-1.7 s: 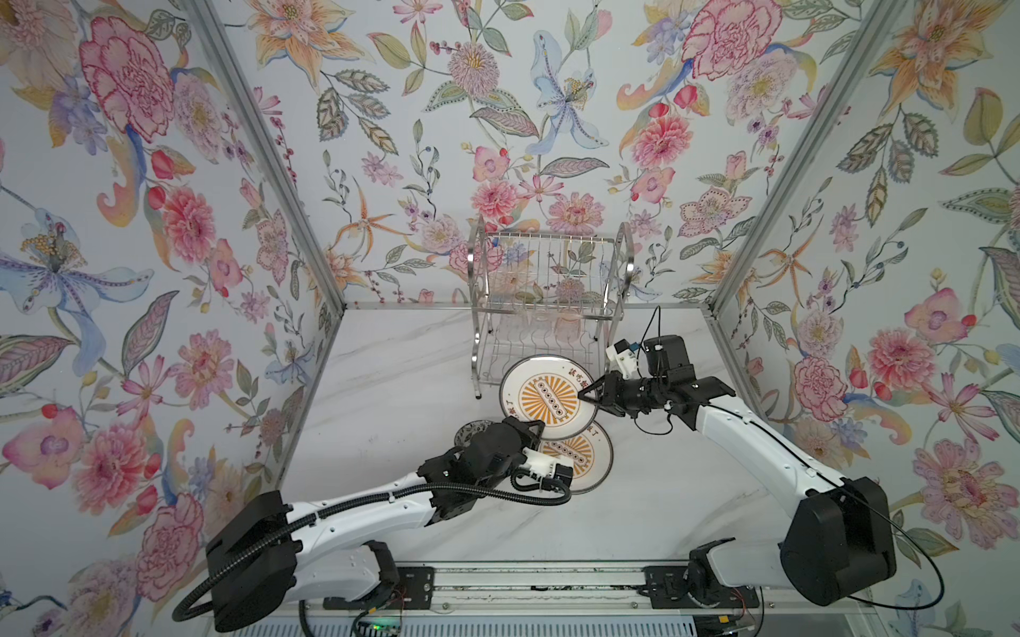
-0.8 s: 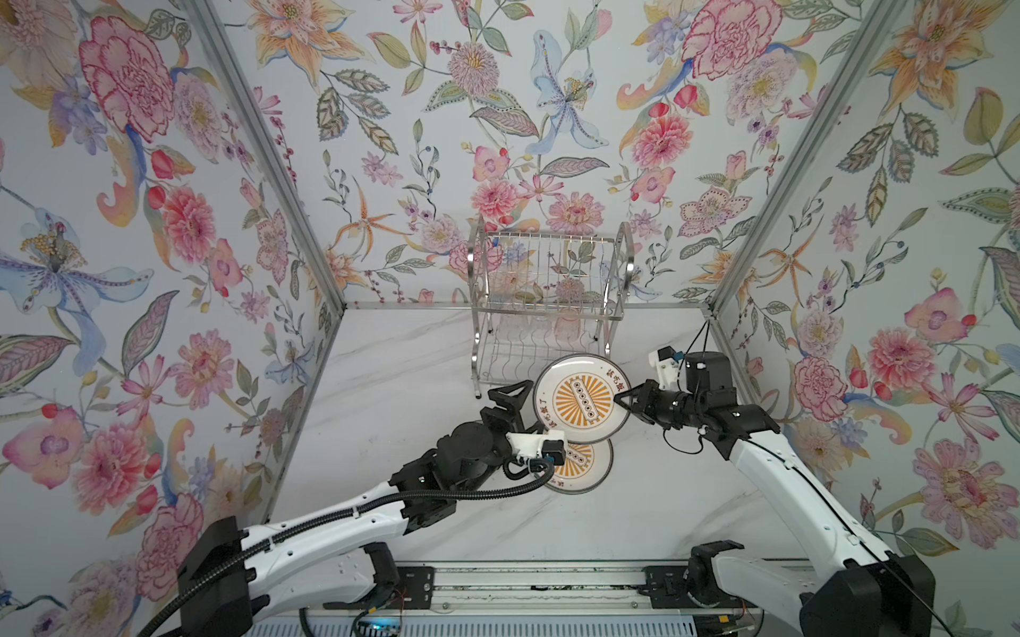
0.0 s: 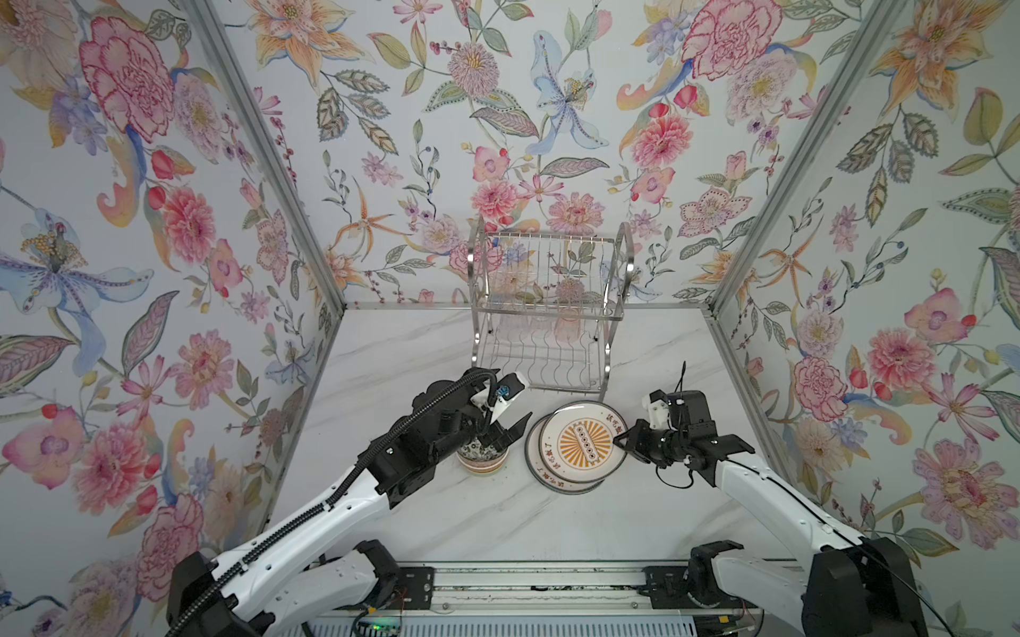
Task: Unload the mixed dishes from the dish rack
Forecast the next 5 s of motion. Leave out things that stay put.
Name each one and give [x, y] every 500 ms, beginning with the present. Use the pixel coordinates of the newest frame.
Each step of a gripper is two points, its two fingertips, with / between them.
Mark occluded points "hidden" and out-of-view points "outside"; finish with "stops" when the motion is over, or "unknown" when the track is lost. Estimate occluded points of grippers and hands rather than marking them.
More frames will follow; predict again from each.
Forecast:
robot's left gripper: [498, 371]/[529, 412] [476, 359]/[512, 387] [459, 355]/[492, 371] [460, 355]/[487, 365] [456, 350]/[484, 359] [462, 352]/[485, 358] [465, 362]/[483, 367] [467, 362]/[485, 367] [467, 359]/[486, 365] [459, 361]/[488, 371] [448, 370]/[487, 384]
robot's right gripper: [614, 441]/[616, 442] [607, 445]/[609, 446] [599, 443]/[611, 452] [590, 437]/[609, 449] [593, 424]/[624, 431] [586, 403]/[616, 392] [592, 391]/[599, 389] [593, 383]/[598, 382] [598, 370]/[604, 368] [557, 378]/[577, 363] [551, 353]/[578, 333]

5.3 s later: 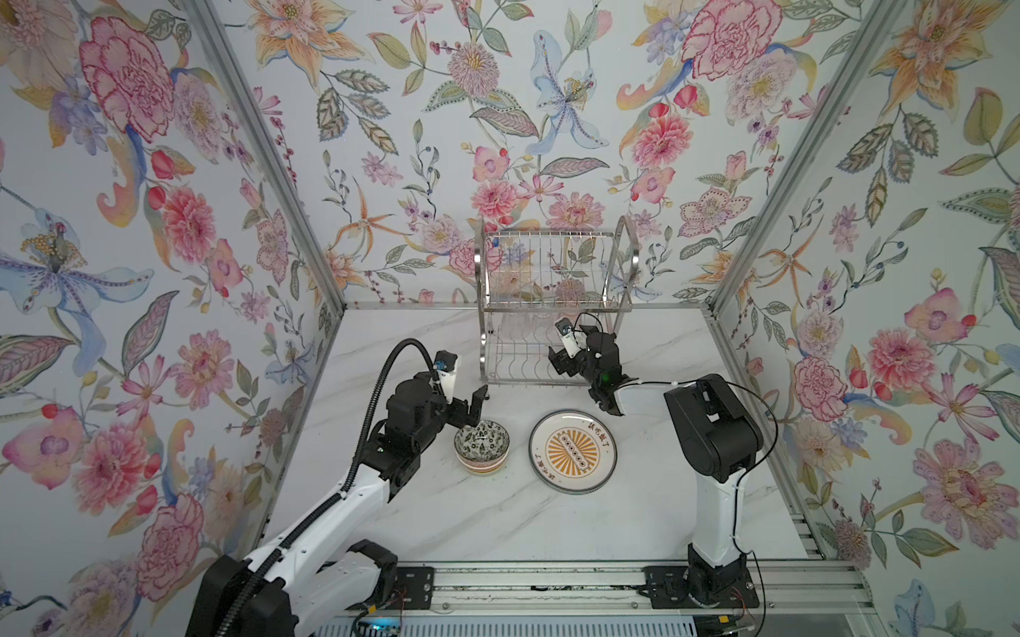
translucent pink cup: [569, 325] [569, 325] [569, 325] [569, 324] [569, 322] [569, 323] [569, 325] [571, 328] [578, 334] [590, 342] [589, 357]
robot's left gripper: [446, 372]/[485, 387] [448, 371]/[487, 387] [448, 372]/[487, 387] [447, 372]/[487, 387] [448, 373]/[487, 388] [448, 373]/[487, 389] [448, 372]/[487, 388] [449, 369]/[488, 384] [447, 362]/[487, 376] [458, 357]/[496, 379] [504, 354]/[537, 386]
robot's right gripper: [551, 347]/[580, 327] [555, 330]/[585, 313] [557, 320]/[586, 305] [556, 309]/[583, 297] [557, 309]/[578, 300] [557, 316]/[577, 306] [555, 325]/[574, 314] [557, 326]/[576, 315] [559, 332]/[578, 321] [572, 333]/[587, 329] [579, 339]/[584, 349]

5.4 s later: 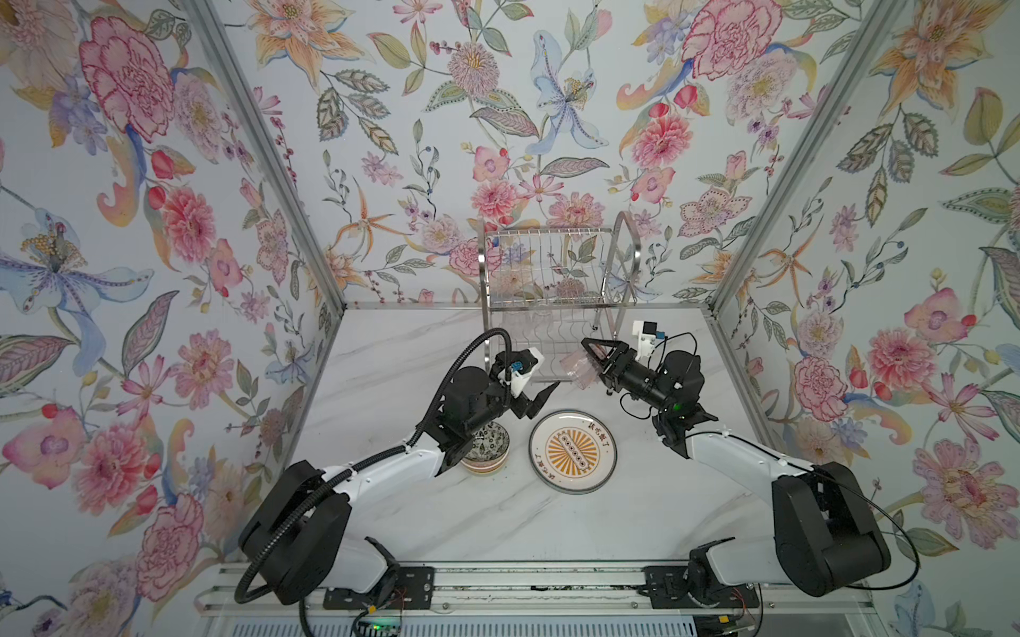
translucent pink cup: [588, 368] [580, 373] [582, 377] [582, 377] [571, 369] [534, 366] [495, 360] [449, 345] [406, 348] [381, 368] [372, 380]
robot's left gripper: [533, 353]/[559, 382] [555, 352]/[575, 375] [574, 359]/[582, 368] [579, 360]/[581, 363] [560, 348]/[563, 351] [518, 352]/[521, 354] [480, 352]/[484, 354] [419, 329]/[423, 330] [387, 343]/[391, 344] [364, 368]/[367, 368] [359, 383]/[361, 384]
robot's right gripper: [583, 342]/[586, 353] [581, 347]/[582, 361] [583, 352]/[582, 367] [587, 351]/[584, 369] [600, 344]/[601, 360] [588, 353]/[608, 344] [541, 391]/[568, 353] [513, 405]/[536, 362] stops

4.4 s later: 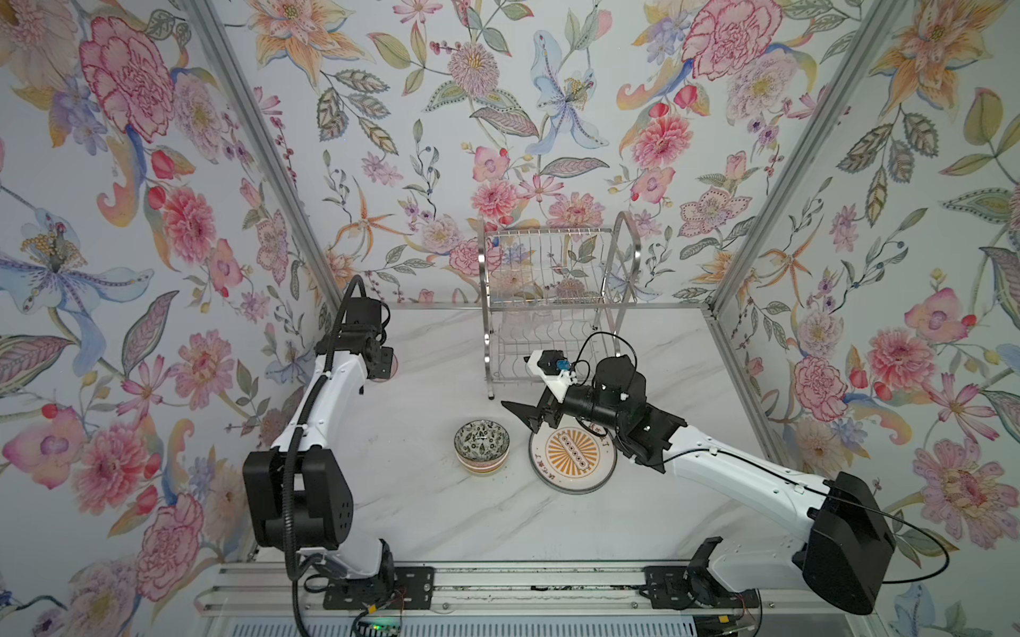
translucent pink cup: [382, 365] [375, 379] [362, 382] [362, 382] [362, 382] [362, 382] [362, 382] [362, 382] hidden [362, 382] [362, 382]
robot's left gripper: [364, 365]/[368, 365] [360, 382]/[363, 382] [345, 385]/[348, 385] [349, 386]/[352, 387] [346, 385]/[355, 385] [334, 372]/[362, 371] [324, 349]/[359, 347] [363, 337]/[401, 339] [421, 349]/[460, 366] [428, 368]/[467, 391] [429, 374]/[467, 399]
robot's right gripper: [503, 402]/[525, 361] [507, 404]/[528, 364] [509, 406]/[531, 366] [509, 404]/[532, 365] [510, 403]/[533, 363] [512, 400]/[537, 361] [530, 394]/[558, 359] [561, 392]/[593, 366] [551, 389]/[582, 365] [541, 365]/[570, 340] [537, 349]/[565, 326]

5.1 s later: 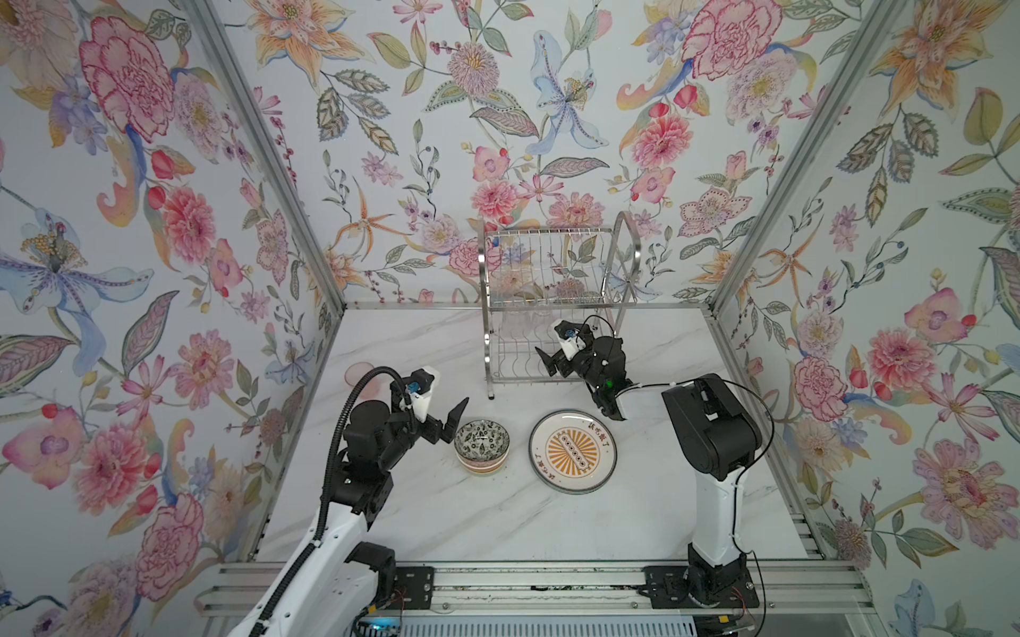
robot's right gripper: [537, 347]/[565, 324] [535, 333]/[560, 310] [530, 325]/[553, 302] [529, 319]/[548, 299] [528, 319]/[543, 302] [526, 324]/[547, 301] [532, 320]/[550, 301] [528, 318]/[543, 301] [528, 319]/[539, 306] [531, 326]/[541, 313] [530, 331]/[542, 319]

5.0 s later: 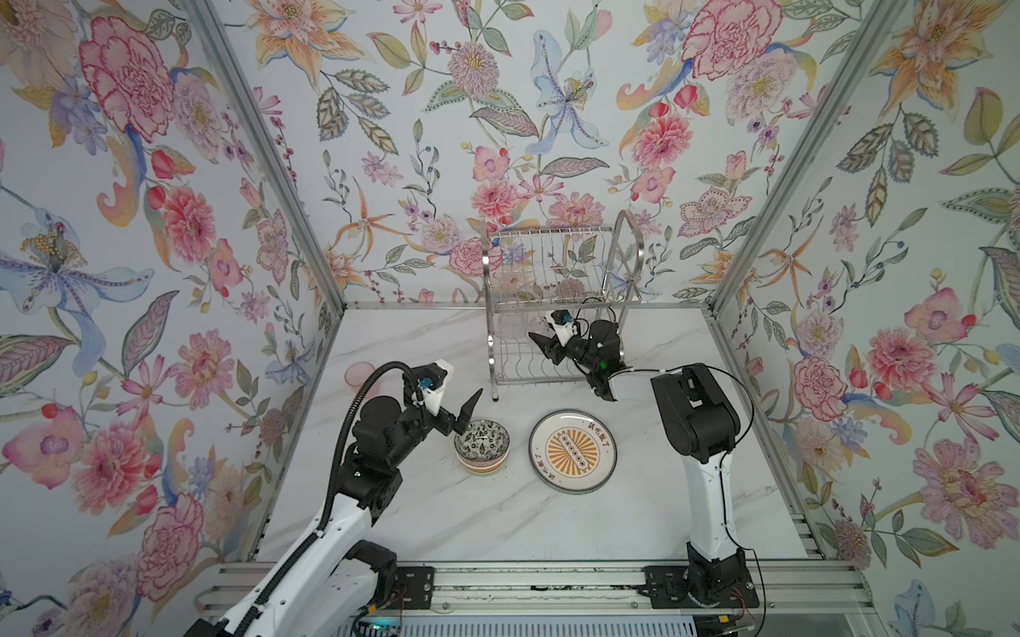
clear glass cup: [542, 333] [553, 341] [566, 357] [572, 365] [566, 368] [565, 368] [564, 368] [562, 369] [558, 367] [531, 356] [504, 347]
robot's left gripper: [443, 364]/[482, 391] [445, 362]/[483, 390] [460, 367]/[495, 398] [504, 365]/[534, 398] [533, 358]/[553, 381] [550, 348]/[566, 368] [558, 351]/[568, 364] [559, 351]/[563, 356] [564, 354]/[567, 358] [539, 343]/[543, 347] [481, 335]/[486, 338]
robot's right gripper: [530, 332]/[542, 320] [542, 342]/[556, 330] [557, 358]/[568, 352] [571, 350]/[576, 356] [570, 348]/[571, 358] [570, 346]/[569, 356] [566, 348]/[565, 359] [567, 352]/[565, 362] [571, 347]/[568, 366] [579, 349]/[594, 352] [551, 383]/[582, 355]

